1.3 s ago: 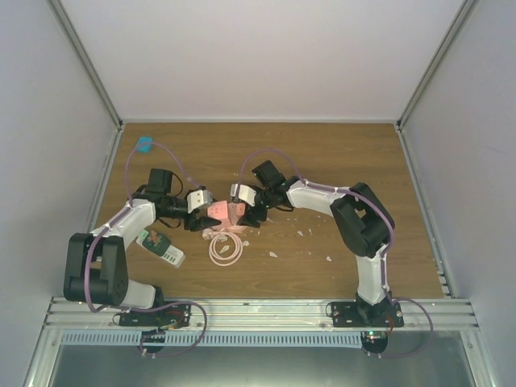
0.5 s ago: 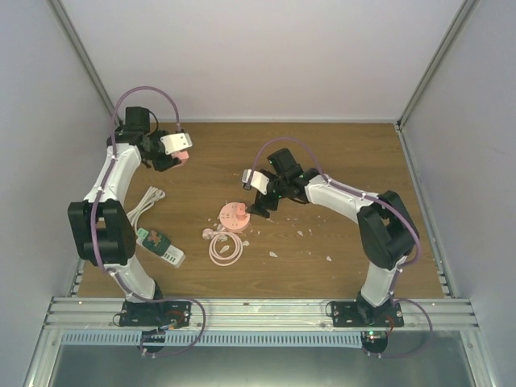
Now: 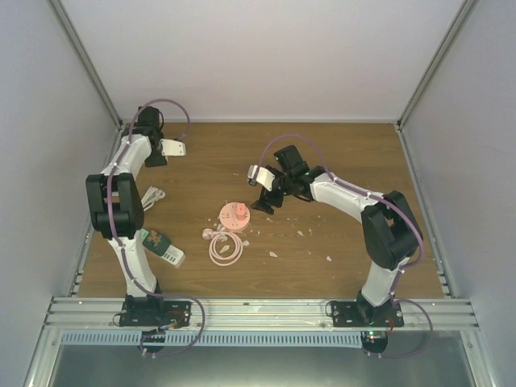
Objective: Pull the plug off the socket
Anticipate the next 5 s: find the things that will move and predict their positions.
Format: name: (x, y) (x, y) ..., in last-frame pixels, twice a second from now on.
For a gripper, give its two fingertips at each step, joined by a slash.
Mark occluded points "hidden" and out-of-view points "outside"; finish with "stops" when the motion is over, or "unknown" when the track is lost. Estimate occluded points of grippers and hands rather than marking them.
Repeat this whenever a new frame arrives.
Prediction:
robot's left gripper: (157, 145)/(159, 162) (155, 145)/(153, 161) (159, 146)/(155, 162) (162, 132)/(159, 158) (166, 105)/(178, 134) (195, 167)/(208, 187) (212, 198)/(222, 210) (222, 207)/(229, 215) (227, 210)/(232, 216) stops
robot's right gripper: (252, 207)/(258, 182) (253, 206)/(260, 181) (255, 204)/(262, 179) (255, 204)/(263, 179) (256, 208)/(263, 183) (254, 215)/(257, 190) (245, 224)/(245, 200) (241, 224)/(242, 202) (241, 221)/(241, 205) stops

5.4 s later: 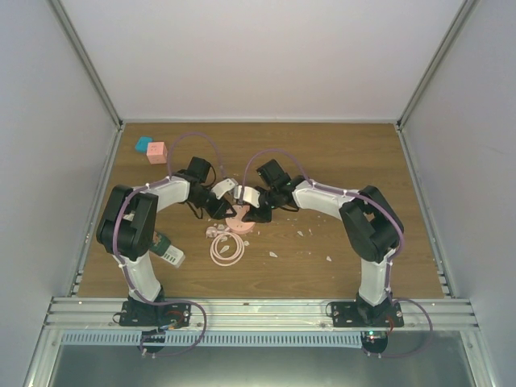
small pink plug: (244, 210) (247, 210) (248, 211) (250, 210) (250, 209) (250, 210) (252, 208) (251, 209) (251, 210) (252, 207) (256, 199)
robot's left gripper: (231, 210)/(235, 216) (233, 209)/(238, 215) (235, 209)/(240, 215) (236, 209)/(241, 215) (237, 209)/(241, 215) (237, 209)/(241, 215) (239, 209)/(243, 215) (237, 210)/(244, 220) stops

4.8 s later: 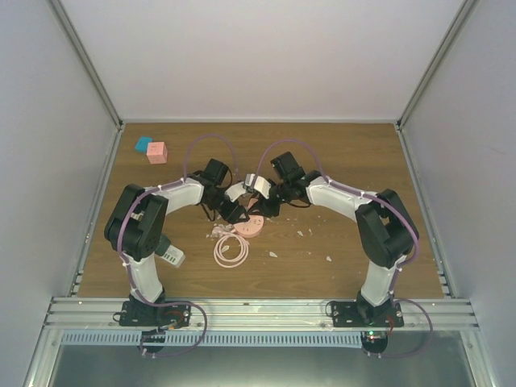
small pink plug: (253, 203) (261, 192) (268, 180) (271, 176) (272, 175) hidden hidden (194, 151) (186, 150) (181, 151) (180, 152)
robot's left gripper: (240, 211)/(248, 220) (227, 189)/(236, 201) (243, 179)/(250, 198) (264, 175)/(270, 192) (267, 169)/(272, 182) (270, 169)/(275, 178) (250, 162)/(255, 169) (200, 156)/(207, 159) (177, 153)/(183, 156) (174, 154)/(183, 157) (170, 156)/(189, 164)
robot's right gripper: (248, 212)/(250, 202) (250, 200)/(252, 189) (266, 174)/(270, 167) (270, 173)/(273, 169) (269, 171)/(272, 167) (270, 171)/(272, 168) (274, 171)/(280, 164) (275, 174)/(284, 162) (266, 181)/(277, 165) (250, 196)/(260, 174) (237, 213)/(243, 188)

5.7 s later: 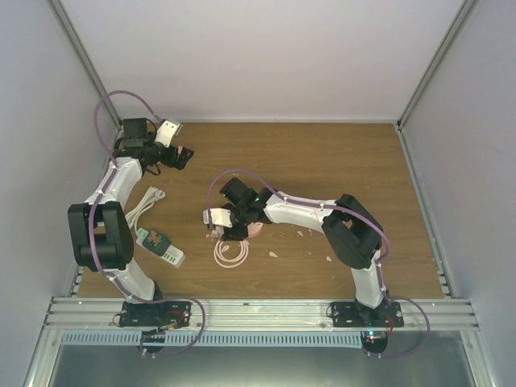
round pink socket: (248, 222) (248, 222) (275, 216) (296, 208) (315, 201) (338, 195) hidden (377, 180) stops
coiled pink cord: (230, 247) (230, 247) (255, 240) (277, 230) (296, 221) (318, 213) (347, 196) (353, 194) stops
robot's left gripper: (169, 141)/(192, 153) (173, 148)/(195, 160) (176, 149)/(198, 161) (179, 149)/(200, 162) (179, 150)/(201, 163) (180, 150)/(202, 163) (180, 150)/(202, 164) (181, 158)/(199, 177) (178, 189)/(183, 217) (175, 233)/(171, 262) (176, 243)/(169, 263)
robot's right gripper: (222, 240)/(220, 222) (230, 241)/(228, 230) (254, 232)/(253, 223) (281, 222)/(279, 213) (299, 215)/(297, 203) (320, 207)/(320, 195) (352, 191)/(353, 178) (352, 183)/(358, 162) (336, 167)/(348, 142) (314, 167)/(328, 139) (313, 170)/(329, 143)

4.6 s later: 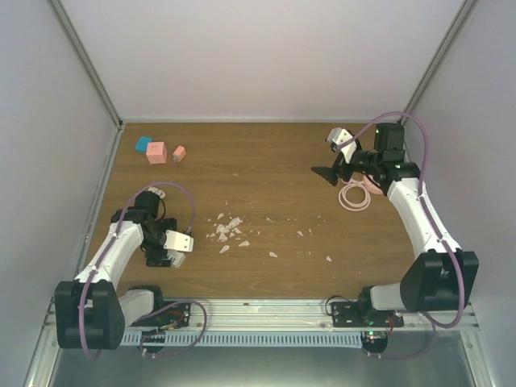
white power strip: (161, 249) (161, 249) (187, 245) (227, 243) (261, 246) (272, 248) stops
bundled white cord: (144, 207) (140, 211) (147, 213) (179, 223) (208, 230) (215, 231) stops
light green plug: hidden hidden hidden (220, 230) (245, 232) (256, 239) stops
dark green cube adapter: hidden hidden hidden (235, 236) (261, 239) (272, 241) stops
robot's left gripper: (174, 234)/(170, 263) (175, 244)/(169, 261) (199, 240)/(193, 257) (246, 235)/(242, 250) (281, 241)/(278, 256) (308, 242)/(304, 264) (286, 211)/(281, 238) (247, 216)/(246, 240) (252, 221)/(250, 243) (254, 223)/(253, 245) (254, 228)/(253, 246)
robot's right gripper: (312, 168)/(326, 141) (313, 170)/(330, 142) (314, 169)/(332, 142) (316, 170)/(335, 144) (323, 164)/(345, 140) (324, 164)/(346, 140) (319, 170)/(339, 144) (298, 203)/(308, 176) (276, 242)/(277, 213) (273, 254)/(272, 227) (273, 248)/(272, 230)

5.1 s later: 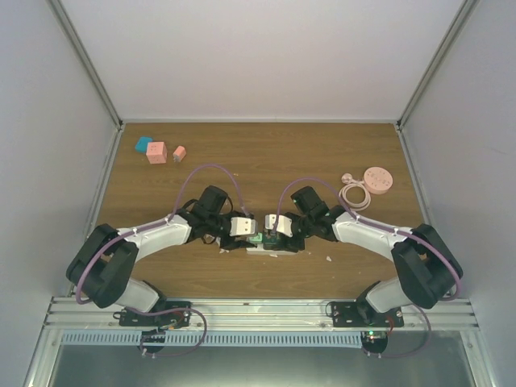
light green plug: (256, 238) (256, 237) (255, 235) (247, 222) (211, 184) (187, 181) (164, 177) (145, 174) stops
robot's left gripper: (255, 229)/(254, 246) (256, 233)/(256, 243) (256, 232)/(256, 241) (249, 219)/(249, 228) (207, 181)/(210, 186) (154, 168)/(159, 170) (142, 171)/(146, 171) (137, 173)/(147, 171) (130, 161)/(147, 164) (189, 161)/(202, 178) (237, 201)/(241, 224)
robot's right gripper: (273, 248)/(272, 230) (273, 248)/(272, 230) (272, 248)/(272, 230) (272, 248)/(272, 230) (272, 248)/(272, 230) (272, 248)/(272, 230) (272, 248)/(272, 230) (272, 248)/(272, 230) (271, 246)/(271, 219) (285, 250)/(284, 221) (292, 257)/(291, 230)

